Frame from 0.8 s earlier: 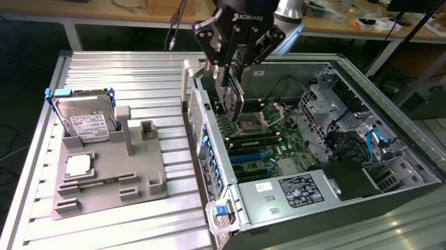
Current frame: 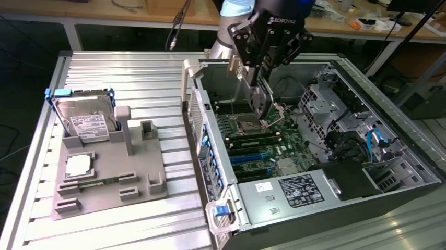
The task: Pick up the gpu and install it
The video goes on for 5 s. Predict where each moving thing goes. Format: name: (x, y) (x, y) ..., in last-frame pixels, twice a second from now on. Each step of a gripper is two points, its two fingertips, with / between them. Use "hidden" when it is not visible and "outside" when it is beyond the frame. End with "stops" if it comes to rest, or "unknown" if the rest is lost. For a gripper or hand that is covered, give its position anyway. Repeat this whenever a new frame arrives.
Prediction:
graphics card: (254, 88) (266, 87) (278, 86) (288, 85) (299, 85) (301, 85) (302, 84) stops
gripper: (260, 82)/(251, 83) (274, 82)/(266, 82) (285, 82)/(277, 82) (297, 82)/(289, 82) (307, 82)/(300, 82) (315, 82)/(307, 82) stops

